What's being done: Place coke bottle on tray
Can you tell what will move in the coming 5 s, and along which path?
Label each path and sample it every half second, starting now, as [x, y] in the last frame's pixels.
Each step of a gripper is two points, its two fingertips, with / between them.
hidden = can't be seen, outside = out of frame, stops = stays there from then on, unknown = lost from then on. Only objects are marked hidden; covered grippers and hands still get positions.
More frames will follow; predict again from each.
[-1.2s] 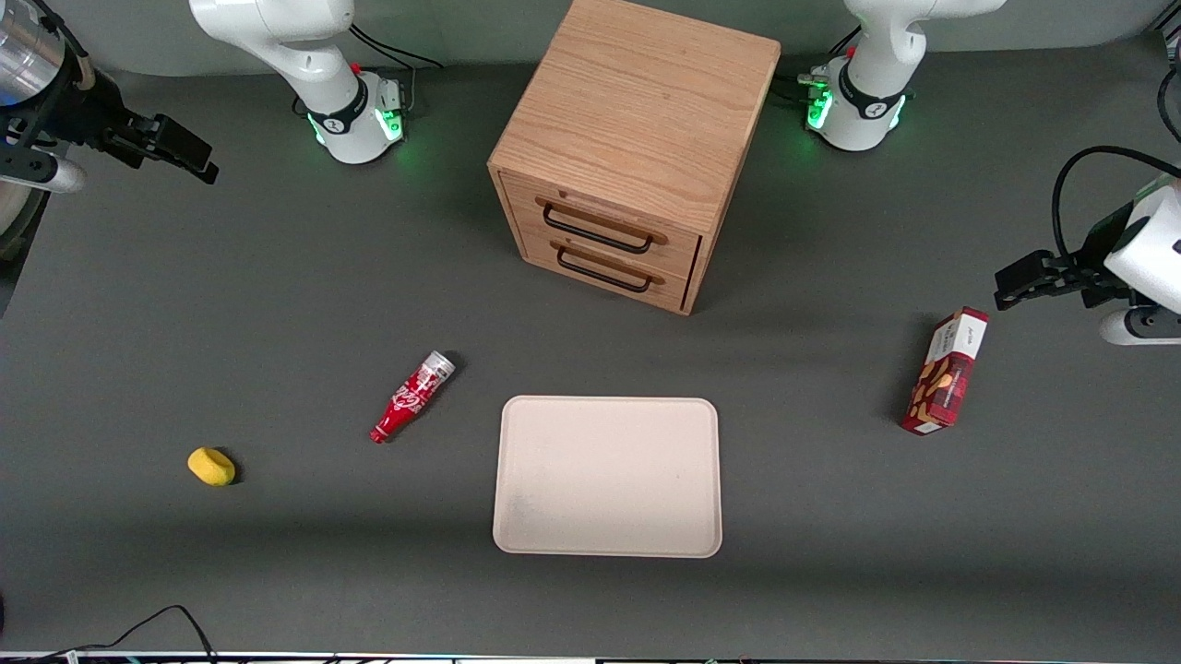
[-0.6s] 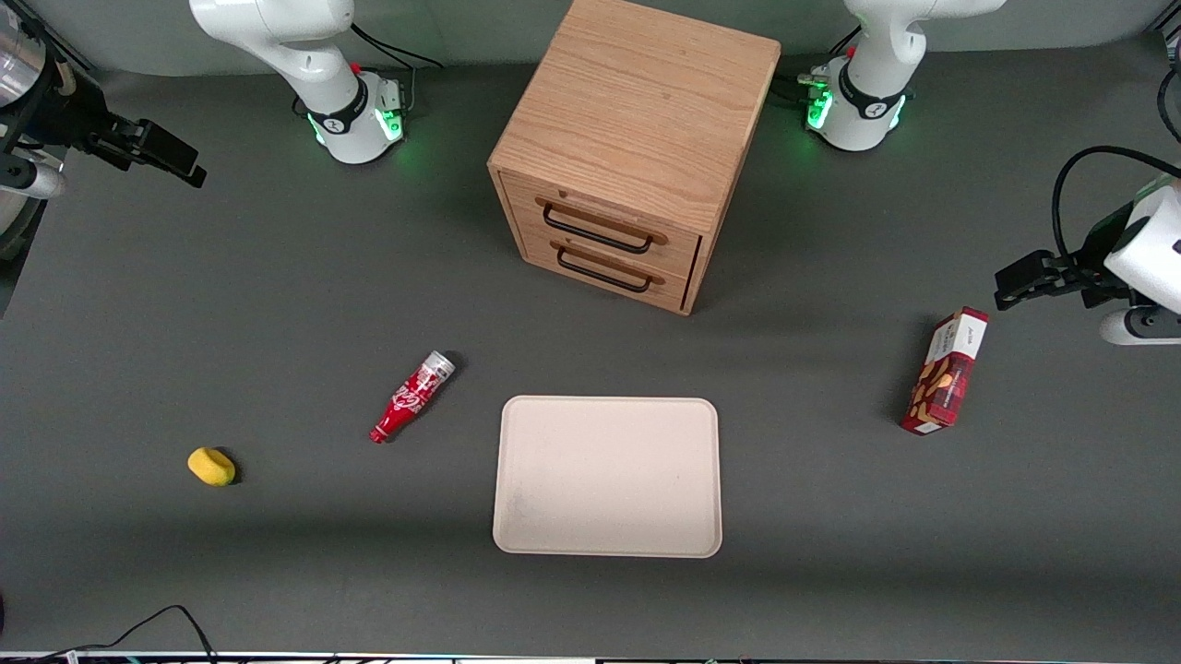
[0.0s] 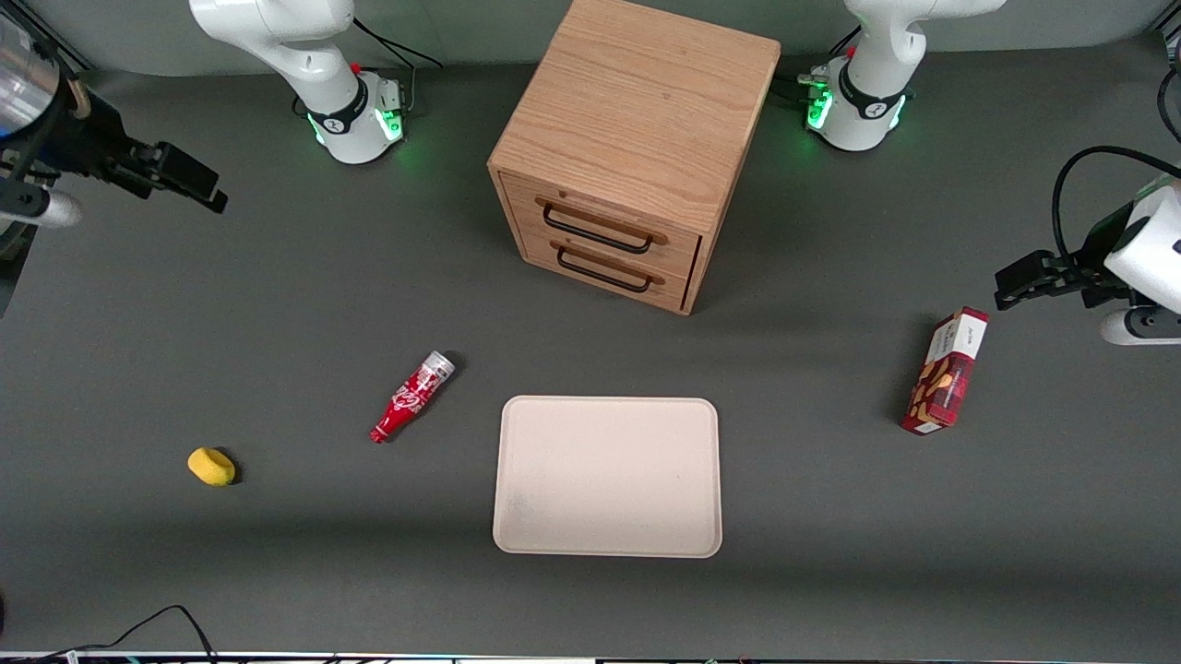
red coke bottle: [413, 395] [413, 395] [413, 395] [413, 395] [413, 395] [413, 395] [390, 390] [324, 356] [324, 330] [428, 378] [483, 435]
gripper: [156, 195]/[224, 208] [290, 268]/[345, 300] [370, 331]/[411, 365] [389, 359]/[425, 390] [398, 374]/[432, 404] [407, 379]/[434, 403] [402, 385]/[422, 401] [307, 340]/[340, 350] [305, 309]/[344, 312] [432, 370]/[467, 367] [481, 432]/[510, 432]

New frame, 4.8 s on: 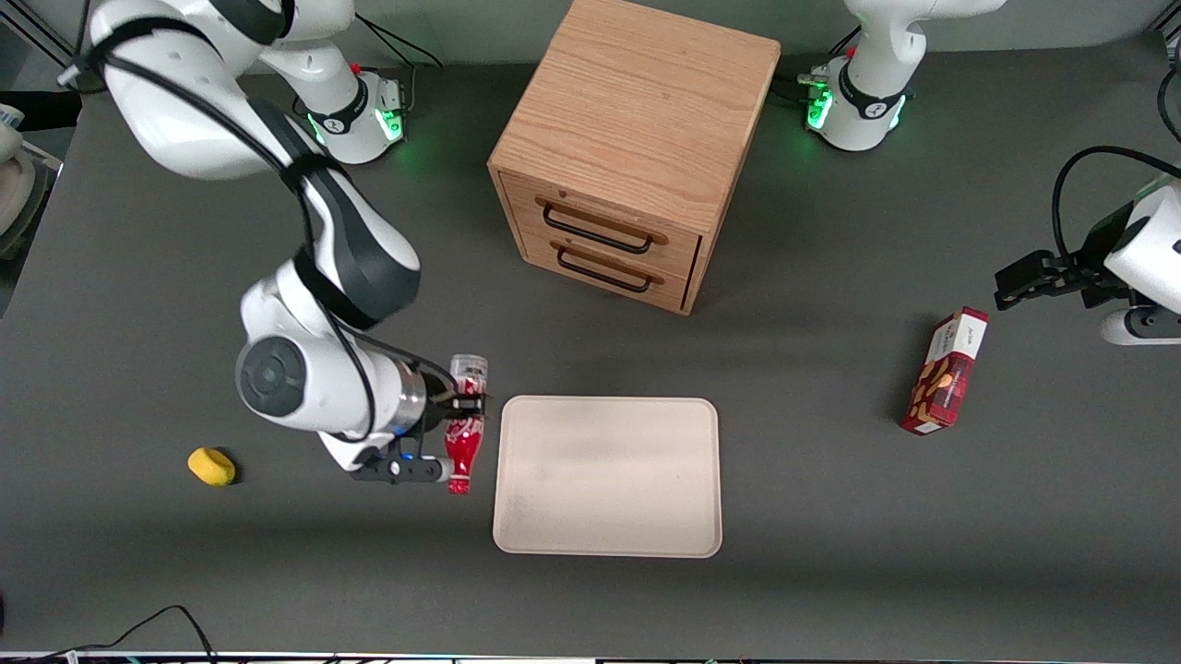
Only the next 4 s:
red coke bottle: [465, 422] [502, 449] [521, 458] [522, 461] [532, 459] [534, 459] [545, 460] [559, 461] [573, 463]
gripper: [457, 411]/[488, 410] [498, 441]/[526, 442] [514, 451]/[540, 451] [515, 453]/[542, 454] [500, 455]/[547, 458] [501, 456]/[547, 459] [475, 444]/[529, 446] [308, 352]/[377, 363] [123, 222]/[191, 241]

